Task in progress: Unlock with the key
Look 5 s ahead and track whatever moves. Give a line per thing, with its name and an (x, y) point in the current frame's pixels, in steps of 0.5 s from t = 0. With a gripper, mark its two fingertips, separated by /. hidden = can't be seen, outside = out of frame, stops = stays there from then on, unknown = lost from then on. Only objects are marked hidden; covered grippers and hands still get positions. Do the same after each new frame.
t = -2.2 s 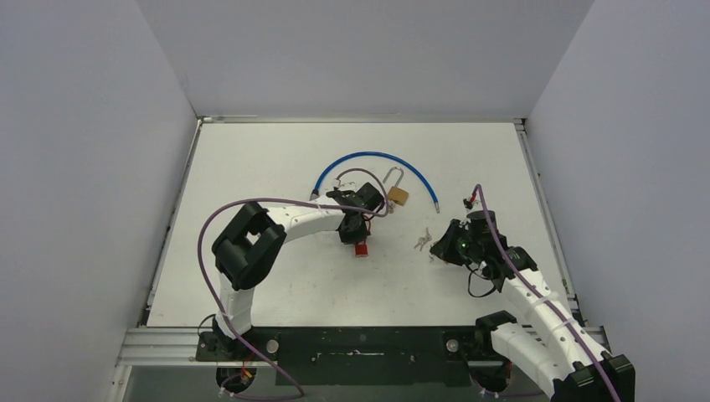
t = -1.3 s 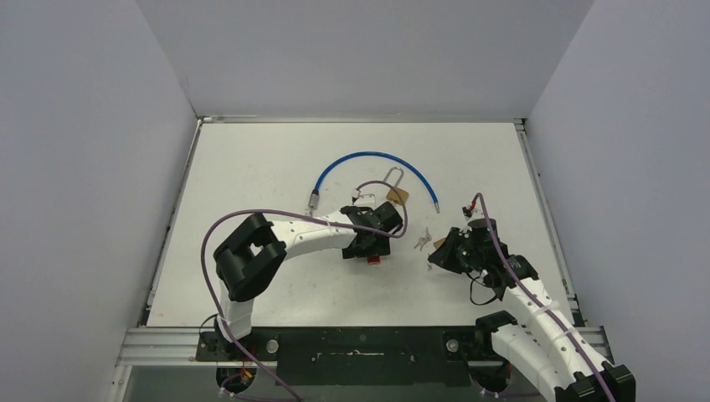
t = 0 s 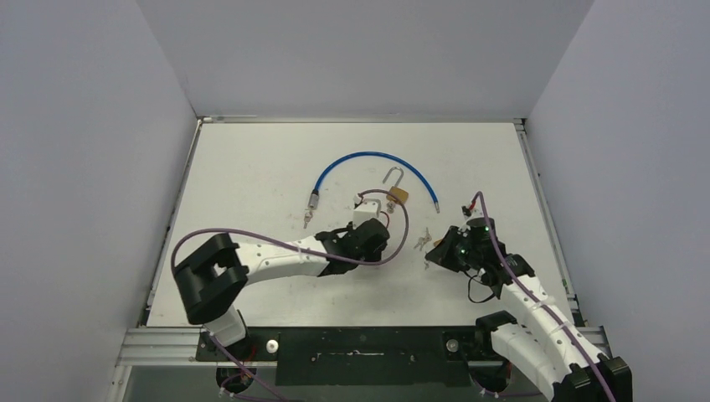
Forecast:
red cable padlock: (379, 231) (387, 243) (390, 258) (383, 264) (375, 266) stops
small keys on a ring: (427, 264) hidden hidden hidden hidden hidden hidden (387, 265) (389, 263) hidden hidden
robot's left gripper: (368, 250)/(378, 251) (372, 256)/(380, 264) (377, 263)/(384, 278) (375, 256)/(387, 278) (366, 260)/(383, 280) (361, 266)/(382, 284) (354, 267)/(380, 283) (330, 268)/(360, 281) (331, 250)/(360, 257) (353, 252)/(387, 243) (365, 262)/(377, 260)
robot's right gripper: (427, 256)/(429, 257) (406, 240)/(408, 241) (393, 242)/(395, 242) (388, 248)/(390, 248) (380, 254)/(382, 254) (378, 259)/(381, 259) (383, 259)/(385, 259) (385, 257)/(388, 257) (399, 249)/(402, 250) (441, 236)/(444, 237) (447, 243)/(449, 244)

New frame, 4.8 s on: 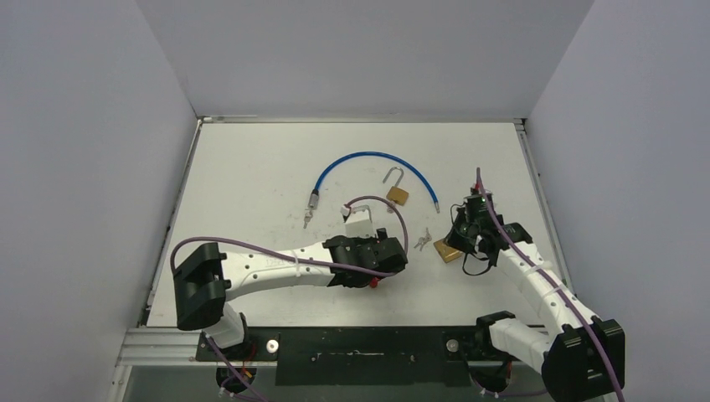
red cable padlock: (374, 272) (375, 268) (374, 265) hidden (376, 262) (373, 261) (372, 261) (374, 260) (376, 259) (370, 216) (364, 170)
robot's left gripper: (358, 263)/(384, 258) (372, 259)/(375, 259) (376, 251)/(380, 253) (370, 245)/(389, 261) (358, 255)/(377, 271) (363, 257)/(378, 275) (365, 256)/(379, 272) (371, 260)/(381, 271) (376, 261)/(380, 266) (371, 195)/(377, 197) (375, 181)/(378, 180)
robot's right gripper: (446, 242)/(449, 243) (446, 243)/(448, 244) (445, 243)/(447, 244) (445, 244)/(448, 245) (446, 246)/(449, 247) (447, 246)/(449, 247) (447, 245)/(450, 246) (447, 245)/(450, 246) (448, 243)/(451, 244) (425, 216)/(427, 217) (403, 204)/(404, 203)

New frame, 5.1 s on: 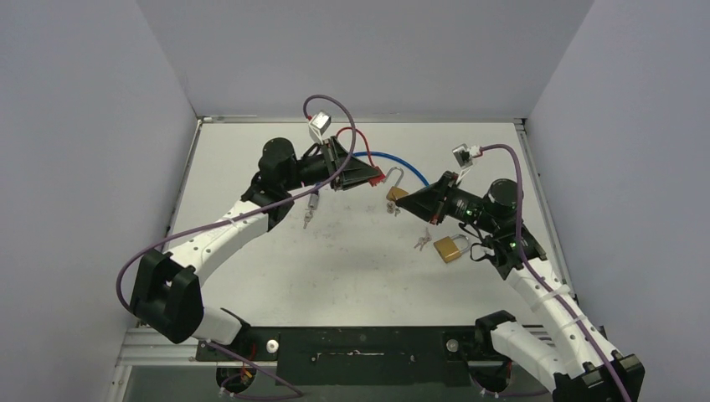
red cable padlock: (362, 157) (361, 154) (361, 154) (360, 153) (358, 151) (357, 150) (356, 148) (354, 145) (346, 141) (336, 135) (340, 138)
small keys on a ring: (396, 208) (389, 200) (381, 195) (378, 192) (376, 190) (374, 189) (372, 188) (371, 185) (375, 178) stops
robot's left gripper: (378, 174)/(379, 171) (378, 171)/(376, 167) (377, 171)/(376, 166) (377, 171)/(375, 165) (376, 168)/(374, 162) (375, 168)/(374, 163) (372, 168)/(372, 163) (371, 163)/(371, 158) (363, 156)/(362, 151) (357, 152)/(356, 148) (364, 160)/(363, 156)
robot's right gripper: (397, 200)/(398, 200) (390, 193)/(390, 191) (383, 188)/(384, 186) (379, 186)/(379, 185) (378, 182)/(379, 181) (375, 182)/(376, 183) (370, 181)/(371, 182) (371, 176)/(372, 177) (377, 169)/(378, 169) (377, 173)/(378, 173) (371, 174)/(372, 174)

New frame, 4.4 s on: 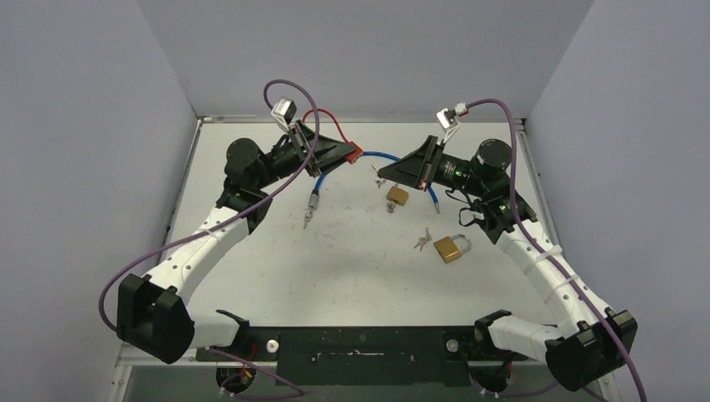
red cable padlock: (335, 134) (340, 137) (344, 140) (347, 142) (347, 142) (348, 140) (347, 133) (348, 131) (348, 131) (347, 123) (346, 122)
small keys on a ring: (377, 177) (374, 178) (371, 180) (369, 180) (369, 180) (369, 178) (366, 173) (368, 170) (369, 171) (362, 165) (363, 163)
robot's right gripper: (378, 172)/(379, 172) (371, 174)/(372, 174) (370, 174)/(371, 174) (370, 172)/(371, 172) (371, 172)/(371, 172) (369, 170)/(369, 171) (365, 166)/(366, 167) (370, 161)/(370, 162) (369, 164)/(370, 165) (363, 156)/(363, 157) (364, 155)/(365, 157)

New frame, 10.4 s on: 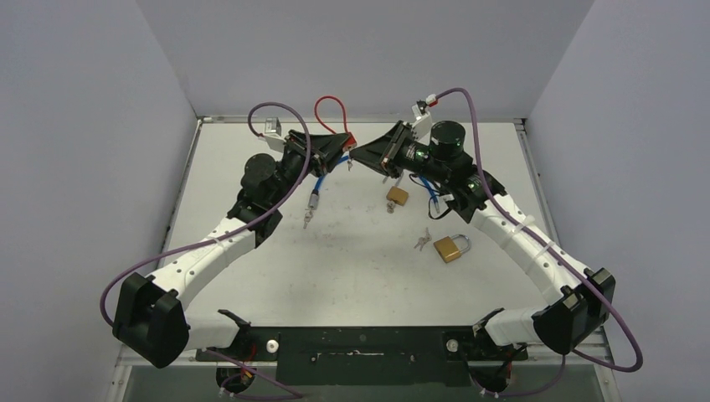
red cable padlock: (336, 123) (340, 132) (332, 129) (331, 133) (332, 145) (332, 153) (333, 154) (343, 190) (354, 228) (350, 234) (349, 234)
small keys on a ring: (351, 160) (358, 166) (348, 162) (349, 165) (352, 169) (355, 176) (360, 181) (374, 192) (388, 203) stops
robot's left gripper: (351, 141)/(351, 136) (356, 151)/(356, 146) (346, 144)/(344, 139) (346, 148)/(344, 143) (349, 158)/(348, 153) (349, 165)/(347, 160) (347, 166)/(345, 161) (349, 187)/(349, 182) (359, 241)/(363, 236) (346, 249)/(357, 234) (329, 249)/(340, 232)
robot's right gripper: (352, 152)/(353, 153) (360, 158)/(361, 160) (347, 153)/(348, 155) (350, 156)/(351, 158) (350, 160)/(351, 164) (352, 164)/(353, 169) (356, 172)/(358, 175) (376, 175)/(379, 178) (387, 197)/(390, 200) (390, 198)/(393, 201) (386, 194)/(389, 195)

